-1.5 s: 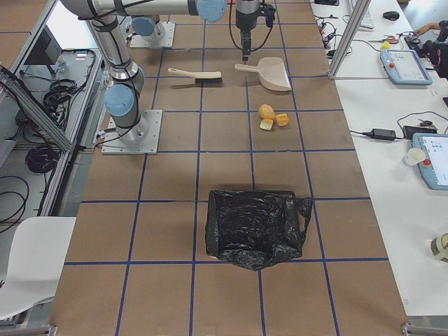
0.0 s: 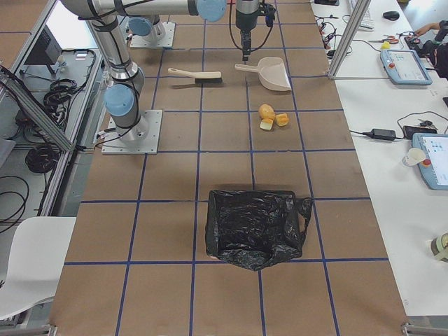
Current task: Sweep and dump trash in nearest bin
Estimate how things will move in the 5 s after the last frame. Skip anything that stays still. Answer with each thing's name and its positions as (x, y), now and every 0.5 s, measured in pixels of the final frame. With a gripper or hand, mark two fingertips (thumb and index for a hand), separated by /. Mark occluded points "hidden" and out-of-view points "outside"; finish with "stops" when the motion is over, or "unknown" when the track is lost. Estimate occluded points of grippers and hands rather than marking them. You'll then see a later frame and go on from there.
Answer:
robot's left gripper: outside (224, 2)/(222, 11) (212, 20)/(209, 29) (205, 37)/(203, 47) (201, 50)/(200, 61) (198, 60)/(197, 70) (191, 64)/(190, 75) (188, 66)/(187, 77) (184, 67)/(183, 78) stops

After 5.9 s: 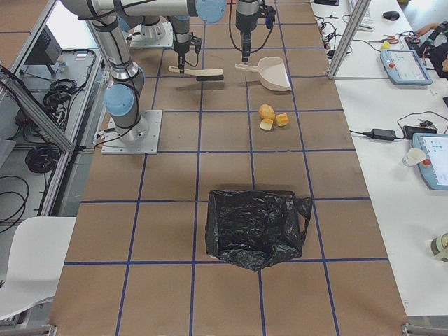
beige hand brush with black bristles: (199, 74) hidden hidden hidden (223, 1) (229, 2) (235, 2) (240, 3) (241, 3) (242, 3) (246, 3)
beige dustpan: (270, 74) (270, 74) (270, 74) (270, 74) (270, 74) (270, 74) (270, 74) (271, 73) (272, 72) (274, 70) (283, 74)
robot's left gripper: (182, 70)/(182, 73) (179, 55)/(179, 59) (185, 33)/(184, 37) (212, 6)/(211, 9) outside stops
robot's right gripper: (244, 46)/(245, 61) (247, 46)/(248, 61) (249, 49)/(251, 63) (254, 55)/(256, 68) (251, 57)/(254, 69) (243, 62)/(245, 74) (245, 63)/(247, 74) (244, 65)/(246, 74) (245, 68)/(246, 72) (247, 67)/(248, 71) (257, 68)/(258, 73)

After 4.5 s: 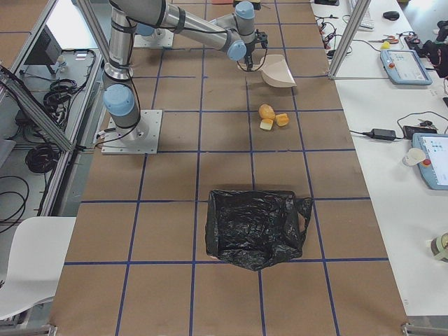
beige hand brush with black bristles: (242, 3) (246, 3) (250, 4) (253, 6) (252, 31) (251, 57) (249, 83) (252, 93) (255, 100) hidden hidden
beige dustpan: (274, 70) (284, 74) (285, 99) (285, 126) (285, 135) (284, 143) (284, 152) (280, 149) (277, 145) (276, 142) (275, 141)
robot's left gripper: outside outside outside (233, 3)/(232, 5) (245, 30)/(244, 33) (238, 57)/(238, 61) (232, 81)/(232, 85) (235, 93)/(236, 97) (237, 98)/(238, 102) (238, 102)/(238, 106) (241, 106)/(241, 109)
robot's right gripper: (248, 67)/(249, 71) (257, 69)/(259, 74) (263, 98)/(267, 103) (269, 141)/(276, 144) (278, 170)/(286, 170) (286, 172)/(293, 171) (285, 172)/(292, 172) (280, 167)/(287, 167) (279, 164)/(286, 165) (279, 161)/(286, 162) (277, 160)/(284, 160)

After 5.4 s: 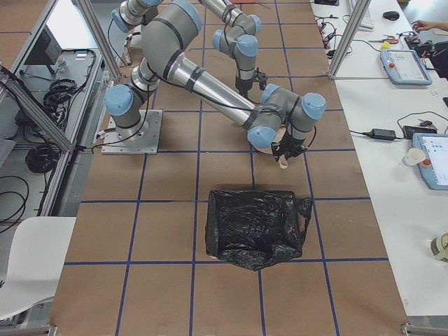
beige hand brush with black bristles: hidden hidden hidden hidden hidden (266, 57) (256, 58) (237, 59) (218, 61) (205, 63) (200, 65)
beige dustpan: (274, 140) (275, 140) (275, 139) (276, 139) (281, 134) (287, 130) (283, 144) (270, 176) (257, 209) (249, 233) (248, 241)
pale yellow chunk: hidden hidden hidden hidden hidden (274, 129) (270, 147) (260, 182) (251, 216) (246, 234) hidden
robot's left gripper: (242, 106)/(242, 109) (240, 109)/(239, 113) (238, 111)/(237, 115) (234, 107)/(232, 111) (240, 86)/(238, 90) (248, 62)/(247, 66) (240, 42)/(239, 46) (216, 40)/(216, 43) (198, 49)/(198, 53) (189, 59)/(189, 62) (182, 58)/(182, 61)
robot's right gripper: (277, 159)/(284, 160) (278, 158)/(285, 159) (278, 158)/(285, 158) (278, 158)/(285, 158) (279, 158)/(286, 158) (280, 157)/(288, 157) (275, 162)/(284, 164) (241, 208)/(249, 214) (215, 253)/(223, 260) (217, 262)/(226, 268) (226, 267)/(237, 271)

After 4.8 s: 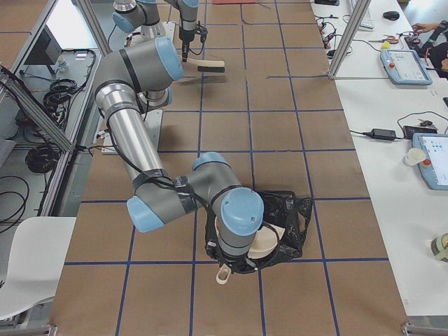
beige hand brush with black bristles: (201, 64) (198, 66) (195, 68) (193, 69) (193, 68) (195, 68) hidden hidden hidden (194, 73) (194, 73)
beige dustpan: (248, 242) (248, 239) (249, 236) (252, 235) (263, 225) (277, 197) (279, 157) (282, 126) (288, 108) (291, 91) (288, 79)
robot's left gripper: (185, 58)/(184, 61) (181, 60)/(181, 63) (179, 62)/(179, 65) (177, 62)/(176, 65) (177, 62)/(176, 65) (179, 62)/(178, 65) stops
robot's right gripper: (223, 266)/(233, 271) (231, 265)/(241, 269) (242, 255)/(253, 259) (249, 247)/(260, 251) (255, 237)/(267, 240) (256, 208)/(267, 212) (249, 156)/(255, 163) (246, 122)/(249, 128) (255, 99)/(257, 105) (263, 83)/(264, 88) (262, 72)/(263, 77)

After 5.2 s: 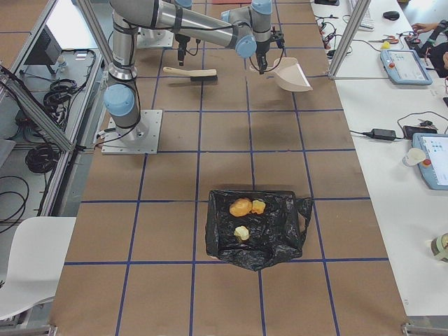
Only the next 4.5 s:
beige dustpan: (287, 74) (281, 72) (276, 69) (274, 70) stops
human hand: (417, 32)/(411, 28) (417, 32)/(411, 28) (417, 32)/(411, 28) (417, 33)/(411, 28) (417, 33)/(412, 30) (419, 35)/(413, 32) (420, 36)/(415, 35) stops
robot's left gripper: (184, 55)/(182, 65) (190, 40)/(186, 49) (203, 14)/(198, 24) outside/(208, 10) outside/(218, 1) outside outside outside stops
robot's right gripper: (260, 69)/(261, 73) (255, 65)/(256, 68) (251, 63)/(252, 67) (248, 64)/(249, 68) (247, 65)/(247, 69) (246, 65)/(247, 69) (246, 65)/(247, 71) (251, 57)/(252, 69) (255, 46)/(256, 60) (250, 43)/(250, 58)

